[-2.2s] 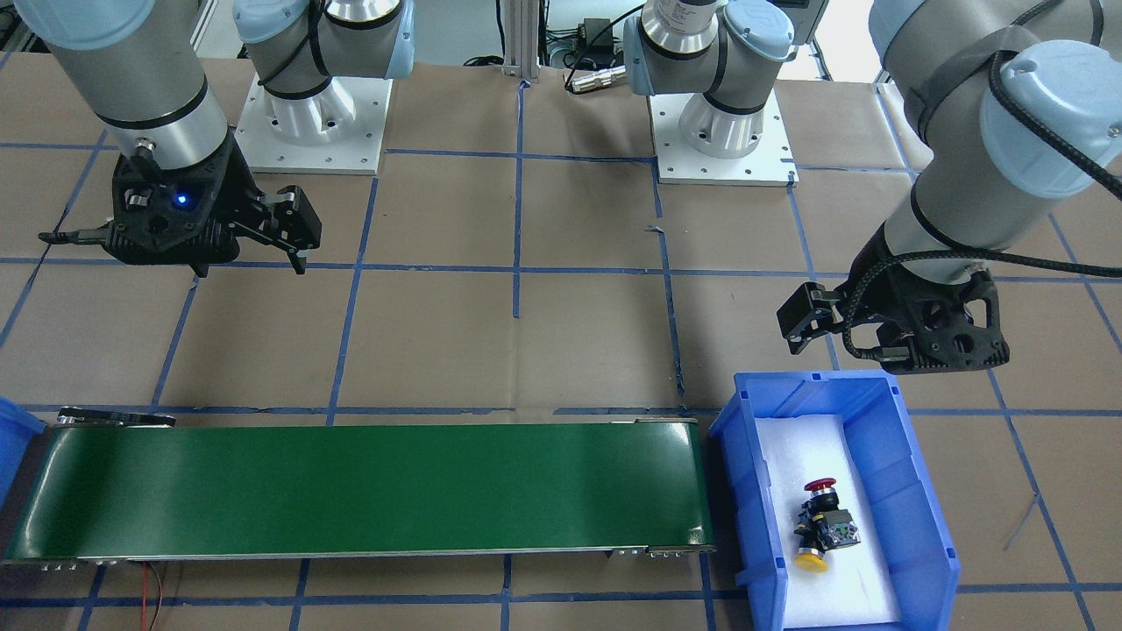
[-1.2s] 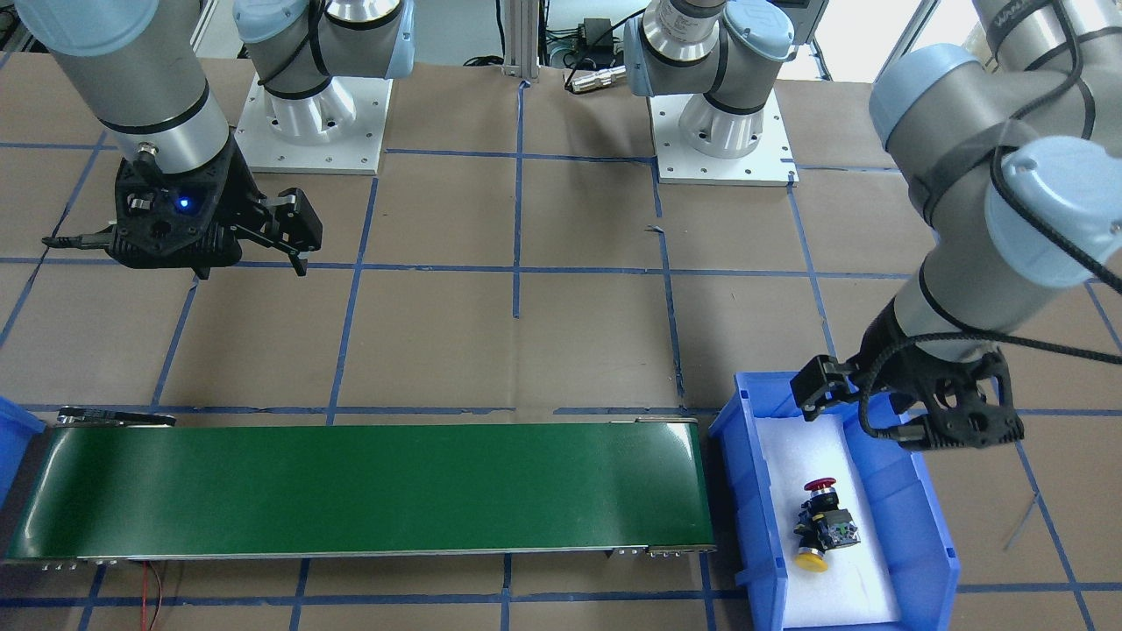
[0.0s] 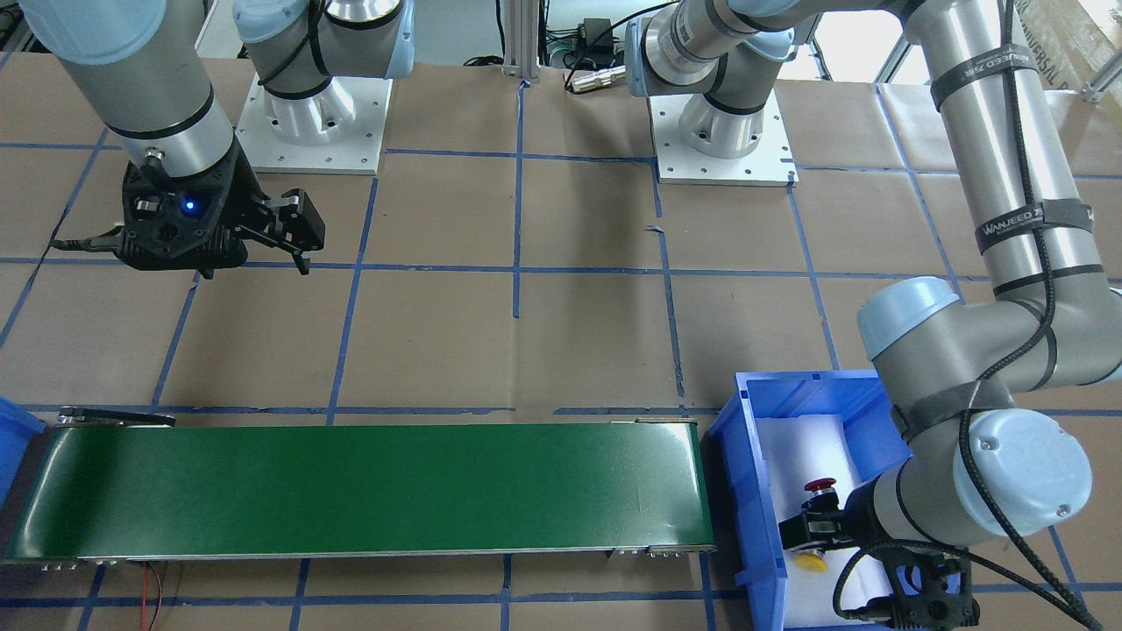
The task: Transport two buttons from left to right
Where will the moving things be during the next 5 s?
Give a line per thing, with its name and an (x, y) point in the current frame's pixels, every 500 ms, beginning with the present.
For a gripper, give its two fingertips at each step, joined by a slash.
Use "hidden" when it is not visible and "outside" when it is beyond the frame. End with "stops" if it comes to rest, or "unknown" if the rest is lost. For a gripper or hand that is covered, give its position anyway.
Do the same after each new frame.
red-capped push button: (829, 514) (829, 514) (829, 514) (829, 514) (846, 496) (864, 473) hidden hidden hidden hidden (591, 514)
robot's left gripper: (870, 535)/(796, 538) (884, 520)/(812, 523) (872, 515)/(802, 517) (861, 515)/(796, 518) (847, 523)/(816, 524) (880, 484)/(846, 485) (813, 417)/(776, 421) (701, 473)/(666, 477) (634, 515)/(601, 518) (669, 498)/(594, 505) (786, 466)/(702, 474)

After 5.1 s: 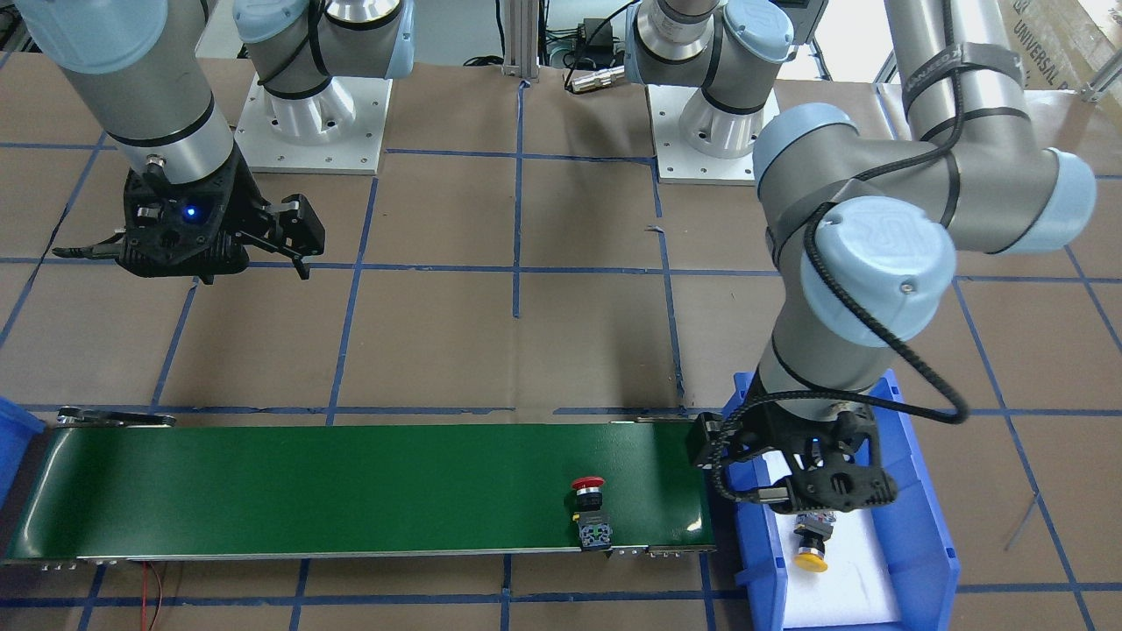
red-capped push button: (591, 514) (580, 514) (569, 514) (558, 514) (548, 514) (537, 514) (526, 515) (514, 515) (502, 515) (490, 516) (478, 517)
yellow-capped push button: (813, 535) (813, 535) (813, 535) (813, 535) (813, 535) (813, 535) (813, 535) (813, 535) (814, 535) (823, 543) (832, 551)
robot's left gripper: (802, 463)/(716, 471) (868, 470)/(785, 474) (865, 507)/(789, 513) (853, 536)/(779, 539) (856, 547)/(782, 547) (885, 548)/(812, 546) (866, 544)/(797, 541) (857, 541)/(791, 537) (847, 535)/(790, 532) (834, 536)/(787, 534) (839, 552)/(805, 551)

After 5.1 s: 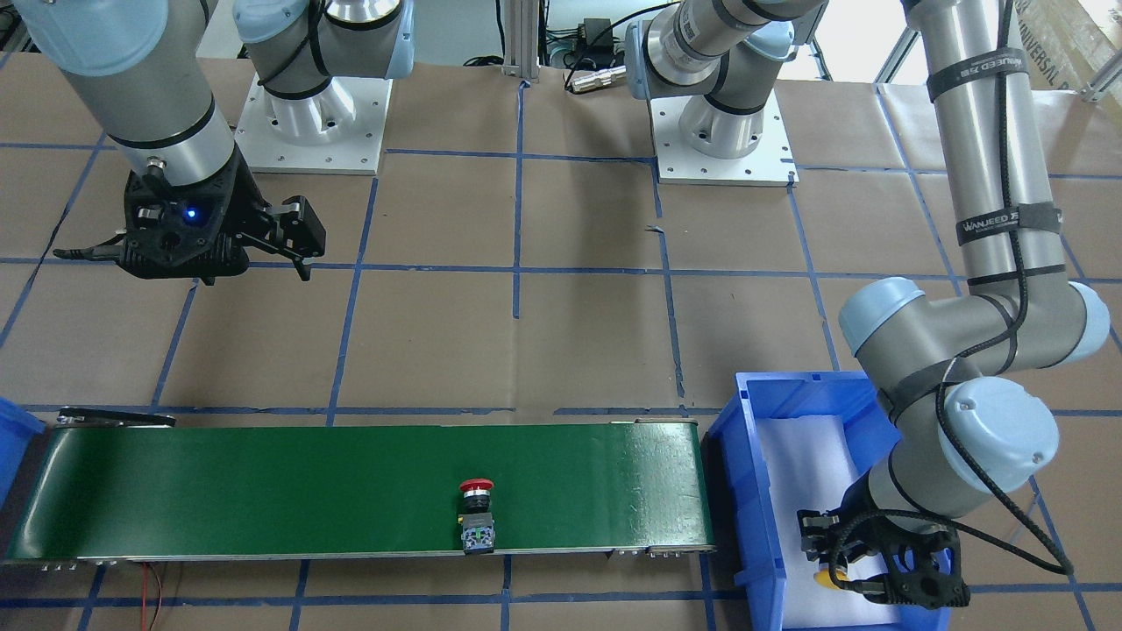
red-capped push button: (477, 517) (464, 517) (451, 517) (441, 517) (429, 517) (416, 518) (404, 519) (392, 519) (380, 519) (368, 519) (358, 519)
yellow-capped push button: (833, 552) (829, 514) (818, 480) (719, 498) (678, 505) (661, 507) (643, 509) (630, 509) (619, 508) (608, 508) (596, 508)
robot's left gripper: (843, 551)/(809, 550) (876, 517)/(839, 515) (828, 477)/(787, 479) (720, 497)/(681, 497) (675, 504)/(639, 504) (668, 503)/(633, 503) (699, 499)/(630, 501) (752, 486)/(672, 490) (822, 377)/(739, 383) (851, 322)/(771, 329) (852, 330)/(771, 331)
robot's right gripper: (305, 277)/(218, 280) (303, 282)/(215, 285) (299, 280)/(210, 283) (293, 271)/(201, 274) (299, 289)/(208, 293) (339, 371)/(254, 375) (397, 462)/(316, 469) (415, 517)/(334, 526) (418, 540)/(340, 550) (401, 543)/(349, 554) (367, 546)/(333, 555)

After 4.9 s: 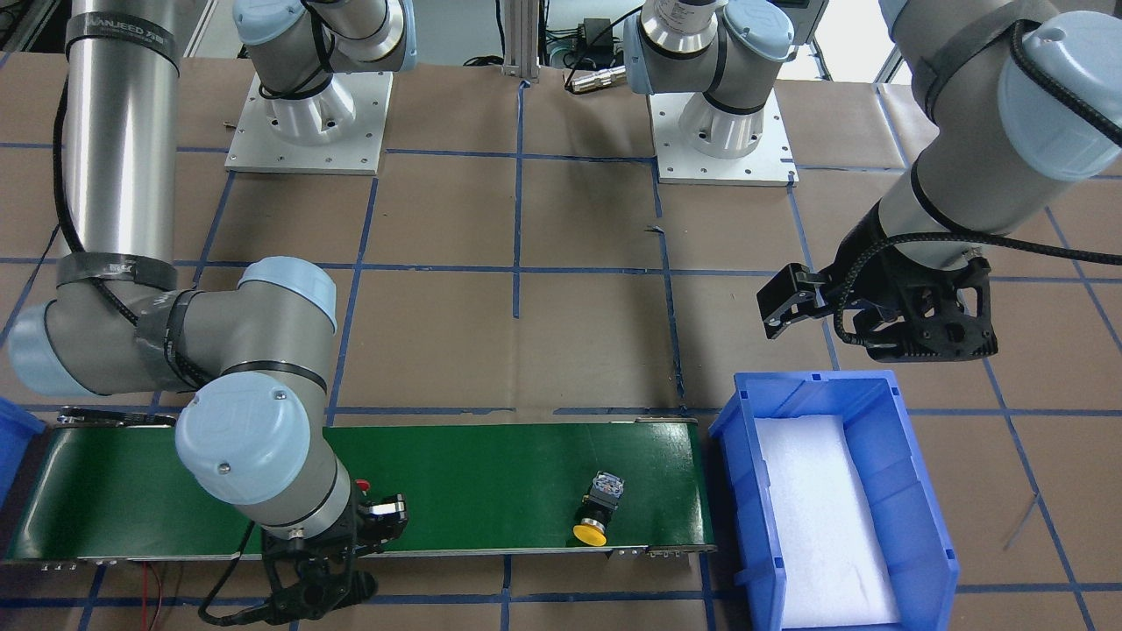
yellow-capped push button: (598, 508) (586, 509) (575, 510) (563, 510) (552, 510) (541, 510) (530, 510) (518, 510) (506, 510) (495, 511) (484, 512)
robot's right gripper: (376, 545)/(341, 554) (254, 536)/(216, 548) (71, 479)/(30, 494) outside outside outside outside outside outside outside outside

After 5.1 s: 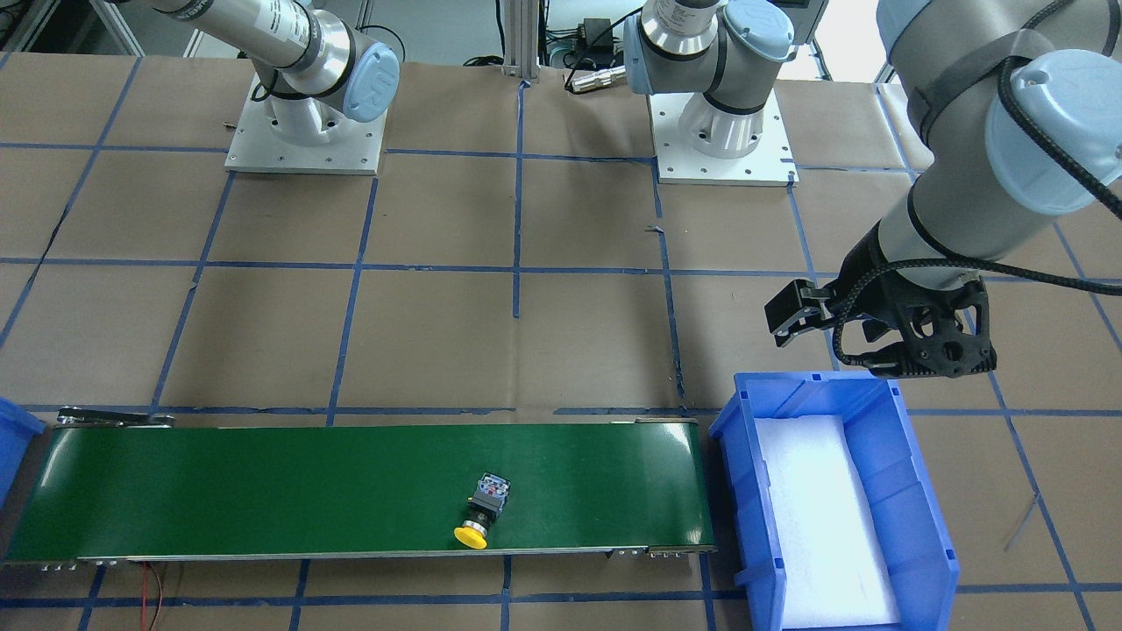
yellow-capped push button: (482, 512) (470, 512) (458, 512) (446, 512) (436, 512) (423, 512) (413, 513) (402, 514) (390, 514) (379, 515) (373, 515)
robot's left gripper: (861, 333)/(780, 338) (861, 333)/(780, 338) (861, 334)/(780, 338) (855, 337)/(775, 341) (865, 334)/(782, 338) (872, 315)/(787, 320) (871, 306)/(785, 313) stops
robot's right gripper: outside outside (66, 476)/outside (203, 465)/(114, 460) (289, 472)/(201, 466) (360, 488)/(280, 477) (400, 511)/(324, 500) (407, 515)/(332, 504) (409, 516)/(336, 505) (411, 514)/(342, 504) (403, 511)/(356, 506)

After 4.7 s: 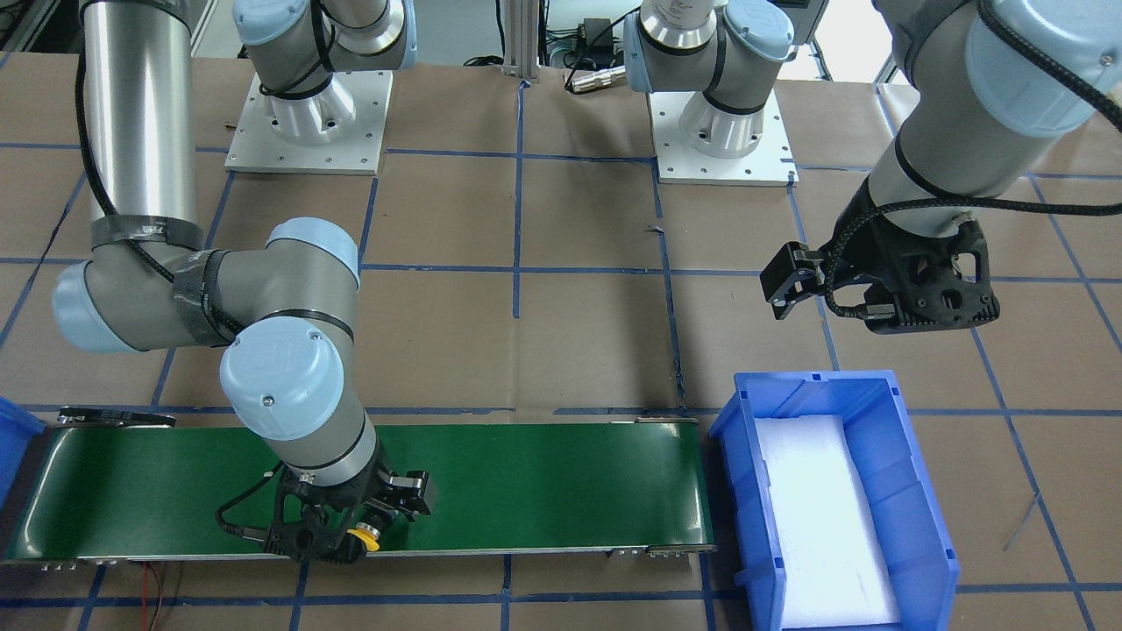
yellow-capped push button: (375, 515) (372, 515) (342, 516) (284, 519) hidden hidden hidden hidden hidden hidden hidden
robot's right gripper: (410, 513)/(344, 504) (401, 510)/(355, 506) (365, 511)/(329, 510) (233, 502)/(193, 506) (73, 492)/(29, 503) outside outside outside outside outside outside

